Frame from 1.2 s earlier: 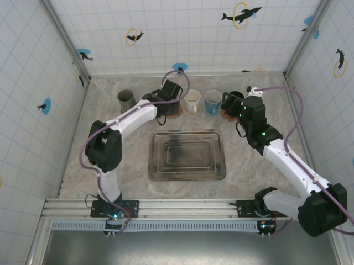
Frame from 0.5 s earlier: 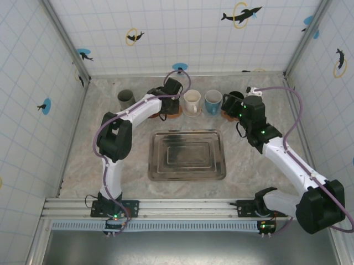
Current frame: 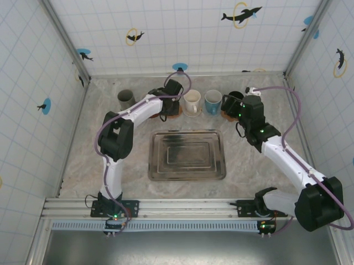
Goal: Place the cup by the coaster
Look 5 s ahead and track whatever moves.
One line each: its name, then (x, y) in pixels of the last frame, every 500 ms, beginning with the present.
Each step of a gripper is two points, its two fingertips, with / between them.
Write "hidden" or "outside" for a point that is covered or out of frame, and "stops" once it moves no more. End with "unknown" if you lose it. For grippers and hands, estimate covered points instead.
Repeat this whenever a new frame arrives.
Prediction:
robot's left gripper: (169, 111)/(171, 111) (169, 112)/(171, 112) (168, 111)/(173, 112) (164, 108)/(176, 109) (153, 102)/(173, 103) (132, 107)/(153, 109) (104, 124)/(124, 120) (102, 125)/(122, 122) (107, 123)/(126, 122) (108, 119)/(127, 119) (108, 120)/(127, 119)
robot's right gripper: (225, 96)/(240, 103) (224, 96)/(240, 103) (224, 96)/(240, 103) (224, 96)/(240, 103) (224, 98)/(242, 105) (241, 103)/(262, 108) (252, 116)/(274, 120) (251, 118)/(272, 121) (250, 115)/(270, 118) stops

